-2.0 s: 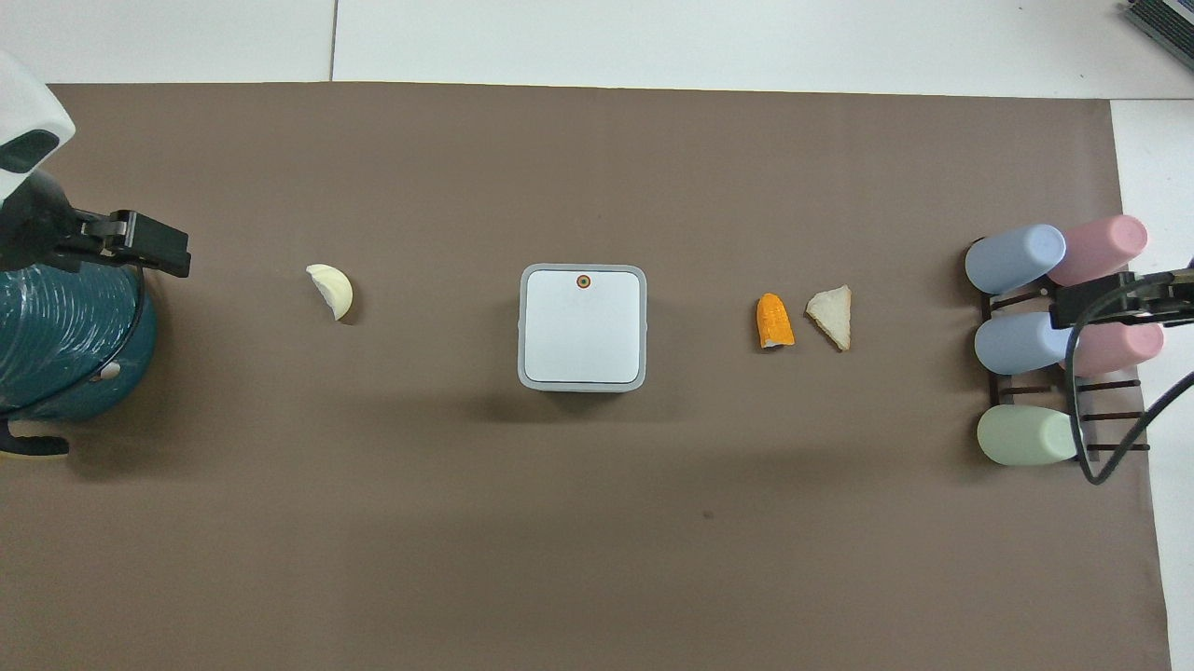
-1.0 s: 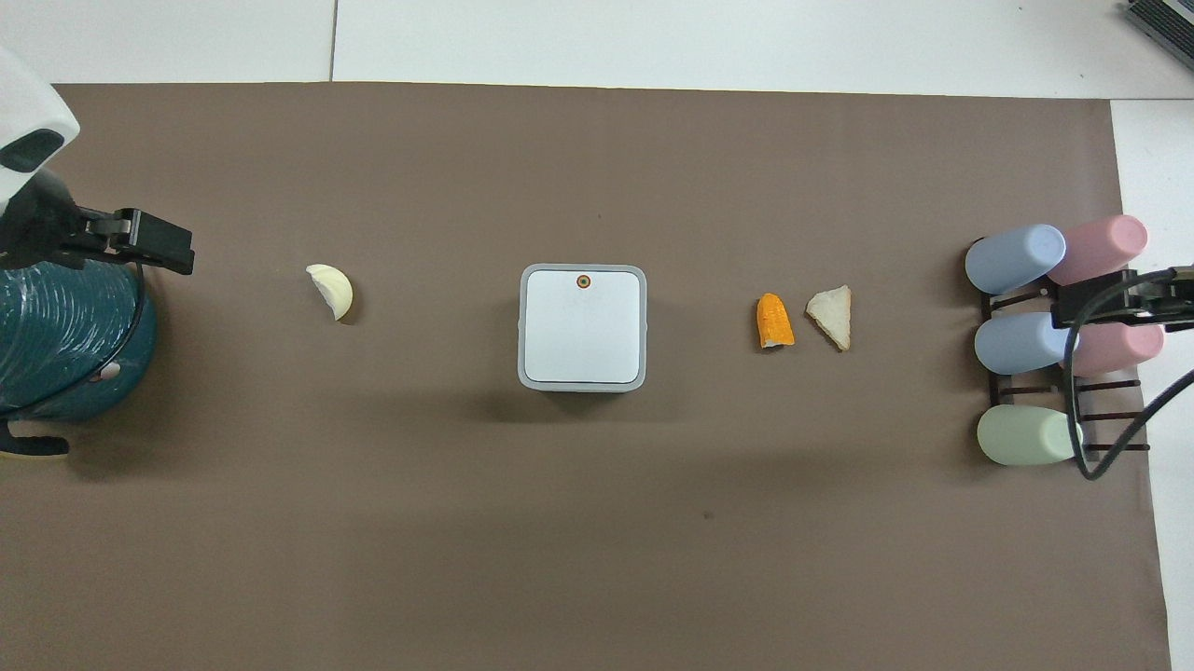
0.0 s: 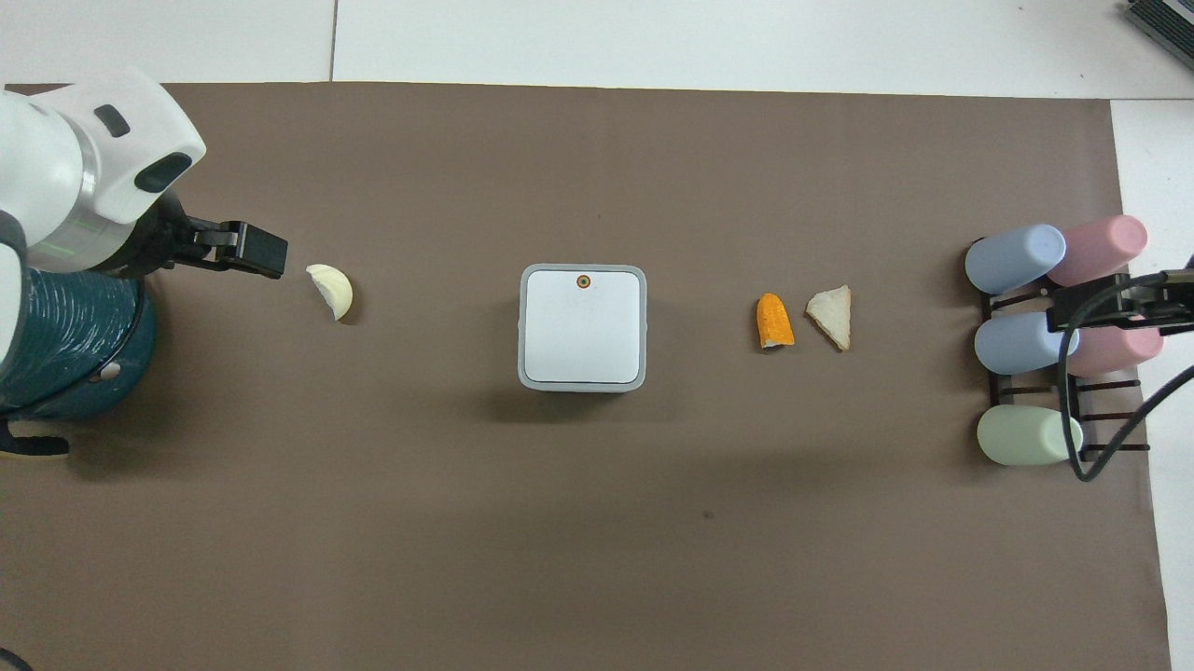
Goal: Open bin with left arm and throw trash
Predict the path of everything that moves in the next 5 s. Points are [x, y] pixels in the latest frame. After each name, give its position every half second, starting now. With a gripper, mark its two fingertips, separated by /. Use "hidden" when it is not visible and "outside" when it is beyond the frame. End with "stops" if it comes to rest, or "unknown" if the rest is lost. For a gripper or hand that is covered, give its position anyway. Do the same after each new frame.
triangular bread piece: [832, 315] [832, 315] [832, 315] [832, 315] [832, 315] [832, 315] [832, 315] [832, 314] [832, 311] [834, 303] [850, 288]
robot's left gripper: [270, 263]/[170, 255] [386, 264]/[292, 262] [499, 263]/[447, 268] [514, 256]/[513, 256] [541, 262]/[540, 262] [571, 271]/[570, 272] [593, 280]/[592, 280] [594, 279]/[593, 280] [592, 278]/[591, 278] [571, 282]/[570, 282] [500, 304]/[499, 304]
robot's right gripper: [1161, 322]/[1056, 319] [1160, 323]/[1056, 321] [1159, 323]/[1055, 320] [1056, 304]/[968, 311] [974, 279]/[898, 292] [884, 284]/[820, 302] [877, 314]/[817, 334] [872, 319]/[818, 339] [842, 327]/[830, 331] [840, 322]/[833, 324] [855, 309]/[848, 310]

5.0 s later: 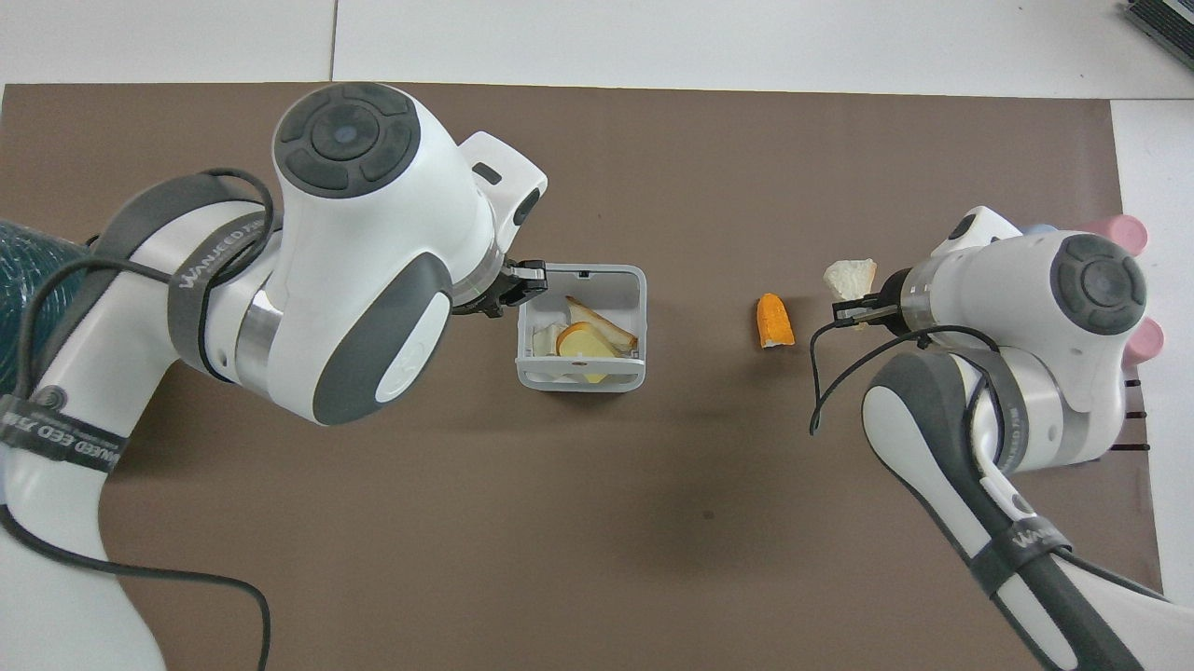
triangular bread piece: [851, 287] [818, 259] [697, 255] [609, 282] [579, 300] [578, 306] [577, 316] stops
pale fruit wedge: hidden [330, 291] [330, 291] [330, 291] [330, 291] [333, 291] [338, 292] [339, 281] [369, 261] [480, 273] [541, 301]
robot's left gripper: [495, 303]/[494, 303] [376, 263]/[368, 264] [268, 216]/[207, 226] [308, 224]/[231, 236] [321, 258]/[251, 270] [349, 275]/[285, 286] [358, 275]/[313, 285] [346, 276]/[336, 278] [355, 237]/[348, 238] [490, 256]/[483, 259] [558, 293]/[552, 295]
robot's right gripper: [856, 308]/[848, 310] [830, 281]/[822, 282] [687, 280]/[679, 281] [615, 314]/[606, 315] [588, 326]/[580, 327] [612, 321]/[560, 330] [640, 297]/[565, 307] [774, 245]/[700, 256] [811, 279]/[747, 300] [803, 313]/[744, 333] [795, 322]/[758, 335]

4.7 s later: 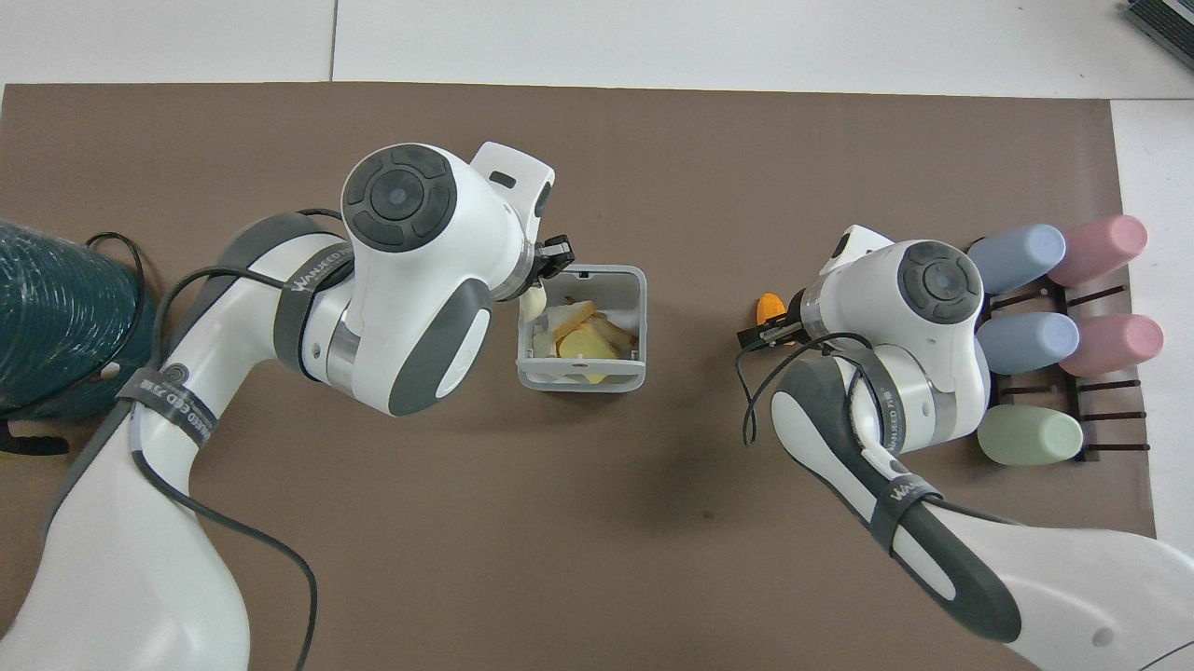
pale fruit wedge: [532, 293] [548, 307] [558, 315] hidden [552, 295] stops
orange vegetable piece: [774, 321] [773, 319] [780, 303] [777, 266] [706, 252] [599, 273] [571, 315] [546, 356] stops
robot's left gripper: [531, 275]/[524, 278] [575, 294]/[549, 304] [605, 291]/[534, 316] [538, 255]/[463, 283] [315, 232]/[220, 245] [174, 264]/[64, 262] [190, 314]/[82, 312] [197, 343]/[90, 340] [212, 332]/[108, 331] [200, 323]/[98, 325] [152, 321]/[48, 322]
robot's right gripper: [807, 317]/[751, 337] [787, 325]/[763, 333] [788, 317]/[764, 325] [807, 273]/[778, 278] [719, 260]/[689, 261] [610, 291]/[580, 296] [600, 306]/[569, 311] [620, 305]/[550, 314] [743, 239]/[668, 250] [941, 247]/[854, 246] [1087, 285]/[989, 273]

